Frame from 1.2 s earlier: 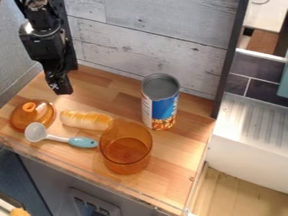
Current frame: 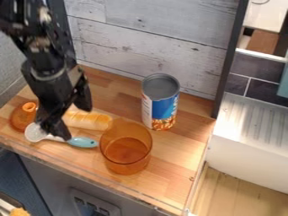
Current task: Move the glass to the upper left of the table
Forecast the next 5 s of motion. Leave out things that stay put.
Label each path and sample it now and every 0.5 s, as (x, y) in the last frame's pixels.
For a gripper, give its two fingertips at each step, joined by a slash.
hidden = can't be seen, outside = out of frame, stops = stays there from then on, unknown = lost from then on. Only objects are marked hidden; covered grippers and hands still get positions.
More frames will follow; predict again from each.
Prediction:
orange transparent glass pot: (126, 147) (126, 147) (126, 147) (127, 145) (128, 142) (112, 117) (98, 91) (87, 72) (87, 80) stops
black robot gripper: (67, 138)/(88, 110) (87, 161)/(110, 135) (104, 173)/(125, 153) (110, 172)/(124, 160) (112, 169)/(118, 162) (96, 146)/(101, 140) (87, 116)/(91, 111) (80, 94)/(83, 89) (82, 100)/(84, 94) (80, 104)/(85, 90) (75, 103)/(84, 81)

